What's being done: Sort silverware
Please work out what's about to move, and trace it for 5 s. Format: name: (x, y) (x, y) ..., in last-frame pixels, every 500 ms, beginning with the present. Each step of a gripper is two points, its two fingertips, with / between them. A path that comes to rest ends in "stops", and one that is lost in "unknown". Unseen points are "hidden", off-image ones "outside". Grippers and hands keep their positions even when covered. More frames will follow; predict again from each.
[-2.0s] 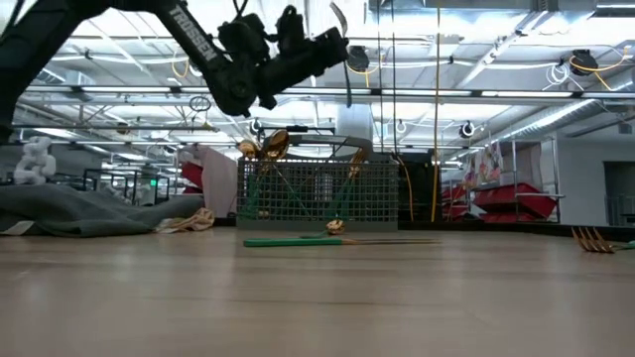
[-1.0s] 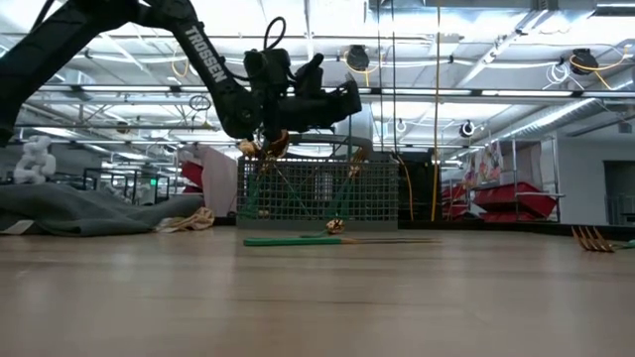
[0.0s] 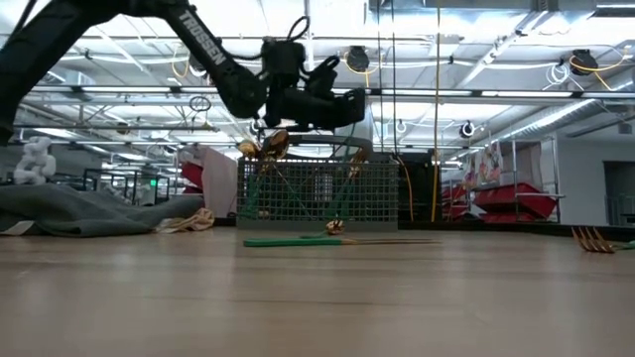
green-handled gold fork: (351, 131) (350, 149) (349, 167) (349, 182) stops
robot's left gripper: (360, 116)/(361, 115) (344, 129)/(345, 129) (345, 134)/(345, 133) (346, 141)/(349, 140) (348, 141)/(354, 139) (327, 111)/(337, 106) (287, 110)/(295, 101) (301, 193)/(314, 190) (309, 227)/(324, 225) (322, 220)/(338, 216) (324, 229)/(340, 226)

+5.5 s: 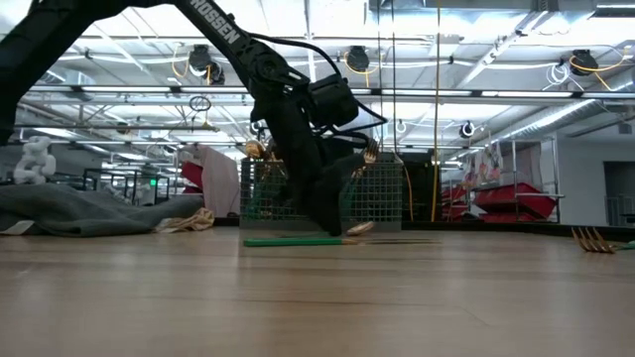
green-handled gold spoon: (330, 232) (354, 186) (324, 33) (302, 48) (281, 90) (262, 131) (260, 155) (259, 179) stops
robot's left gripper: (331, 248)/(332, 248) (362, 186)/(362, 185) outside (251, 49)/(251, 49) (256, 86)/(256, 86) (265, 119)/(265, 119) (264, 150)/(264, 150) (264, 152)/(268, 151) (253, 108)/(260, 105) (246, 39)/(243, 25) (245, 35)/(237, 18)
robot's right gripper: outside outside outside outside outside outside outside outside outside outside (589, 149)/(582, 146)

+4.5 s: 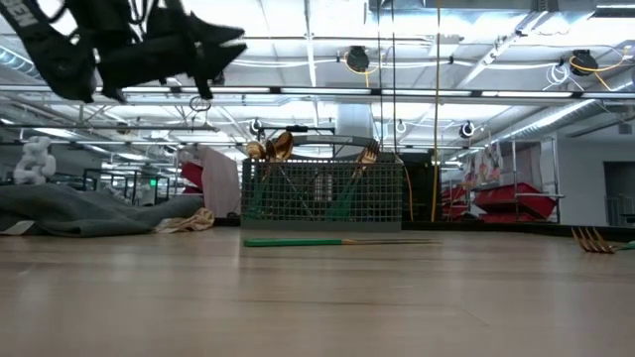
green-handled gold knife: (339, 242) (339, 242) (339, 242) (339, 242) (348, 243) (345, 242) (371, 235) (392, 208) (391, 153) (374, 100) (370, 105)
robot's left gripper: (247, 44)/(245, 31) (245, 36)/(237, 19) (243, 34)/(233, 15) (237, 34)/(225, 13) (239, 56)/(228, 37) (238, 60)/(227, 41) (237, 70)/(227, 51) (237, 91)/(229, 73) (232, 128)/(227, 112) (231, 132)/(227, 117) (232, 133)/(228, 119)
robot's right gripper: outside (584, 135)/(577, 133) (467, 166)/(461, 170) (351, 213)/(340, 208) (357, 263)/(345, 260) (360, 282)/(359, 282) (367, 237)/(367, 237) (401, 214)/(401, 214) (397, 137)/(397, 137) (367, 90)/(367, 90) (369, 105)/(369, 105)

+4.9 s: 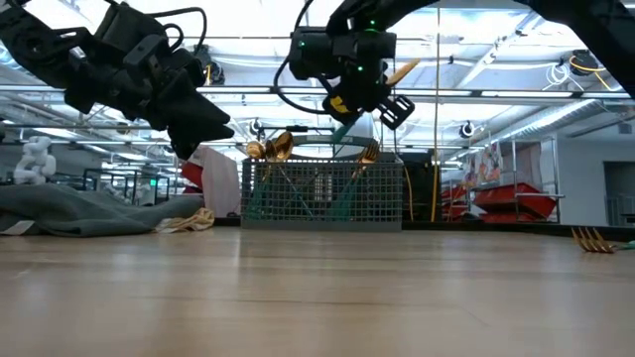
green-handled gold knife: (375, 101) (351, 120) (341, 134) (334, 148) (326, 169) (322, 178) stops
green-handled gold fork: (617, 244) (617, 244) (617, 244) (617, 244) (617, 244) (617, 244) (617, 244) (617, 244) (614, 244) (607, 245) (566, 235)
robot's left gripper: (232, 133)/(228, 119) (231, 140)/(227, 128) (229, 144)/(225, 132) stops
robot's right gripper: (369, 103)/(369, 103) (345, 122)/(345, 122) (341, 139)/(341, 139) (341, 146)/(335, 142) (334, 128)/(324, 117) (373, 80)/(375, 68) (558, 155)/(548, 149) outside outside/(613, 236) (610, 258)/(593, 252) (534, 247)/(534, 247)

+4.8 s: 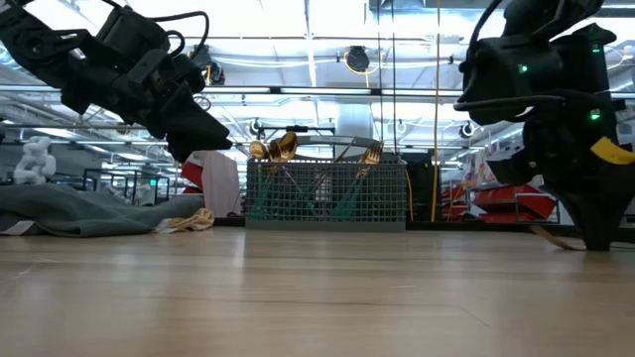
green-handled gold fork: (603, 245) (510, 221) (419, 182) (360, 114) (414, 186) (569, 245) (602, 258) (602, 258) (604, 258) (609, 258) (613, 259)
robot's left gripper: (231, 144)/(227, 133) (230, 145)/(227, 134) (230, 145)/(227, 134) (230, 145)/(227, 134) (230, 146)/(228, 135) (222, 160)/(220, 149) stops
robot's right gripper: (586, 256)/(586, 256) (473, 231)/(472, 231) (386, 157)/(386, 157) (352, 83)/(352, 83) (370, 76)/(370, 76) (399, 148)/(400, 148) (550, 188)/(546, 193) (633, 230)/(615, 227) outside outside outside

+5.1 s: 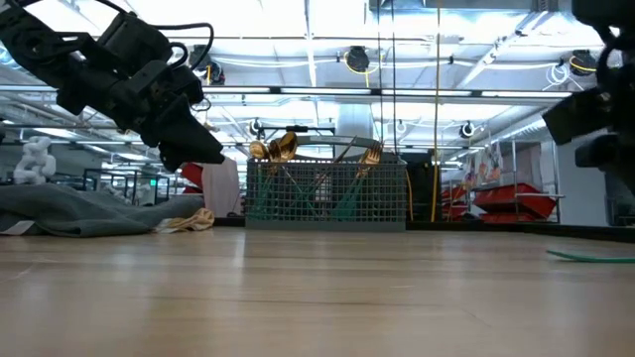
green-handled gold fork: (613, 259) (613, 259) (546, 216) (470, 144) (409, 88) (409, 97) (393, 135) (385, 138) (369, 161) (362, 177) (361, 182)
robot's left gripper: (223, 159)/(221, 148) (223, 159)/(221, 149) (223, 159)/(221, 148) (223, 159)/(221, 149) (223, 160)/(222, 150) (222, 165)/(220, 157) (222, 165)/(221, 156) (220, 168)/(218, 160) stops
robot's right gripper: outside outside (577, 229)/(577, 229) (442, 122)/(442, 122) (417, 75)/(417, 75) (415, 89)/(415, 89) (403, 118)/(403, 118) (392, 126)/(392, 126) (365, 140)/(365, 140) (371, 146)/(363, 141) (373, 139)/(363, 126)

